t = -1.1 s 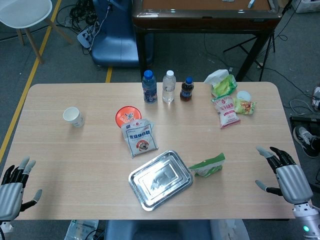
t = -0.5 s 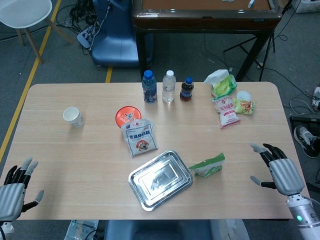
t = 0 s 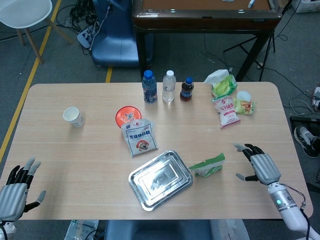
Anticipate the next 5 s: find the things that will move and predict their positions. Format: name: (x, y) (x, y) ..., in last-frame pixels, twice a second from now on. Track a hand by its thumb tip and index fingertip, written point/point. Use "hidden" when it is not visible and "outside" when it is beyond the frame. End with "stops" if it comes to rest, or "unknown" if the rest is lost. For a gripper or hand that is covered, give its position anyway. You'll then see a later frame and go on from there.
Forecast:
green and white pouch: (208, 166) (208, 166) (207, 167) (205, 166) (199, 162) (188, 162) (181, 165) (180, 168) (183, 166) (187, 162) (188, 161)
right hand: (237, 175)/(234, 145) (220, 175)/(216, 147) (213, 176)/(210, 155) (213, 174)/(211, 159) (209, 170)/(207, 158) (200, 167)/(194, 155) (192, 168)/(183, 156) (190, 170)/(182, 158) (194, 169)/(186, 157) (198, 167)/(192, 155) (198, 167)/(194, 156)

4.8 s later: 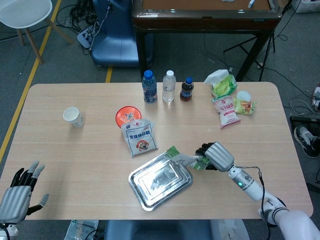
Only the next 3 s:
green and white pouch: (189, 160) (186, 163) (190, 165) (202, 166) (210, 170) stops
right hand: (199, 166)/(195, 155) (195, 170)/(193, 159) (200, 172)/(198, 160) (208, 177)/(206, 158) (222, 176)/(219, 155) (238, 177)/(237, 155) (249, 178)/(247, 155)

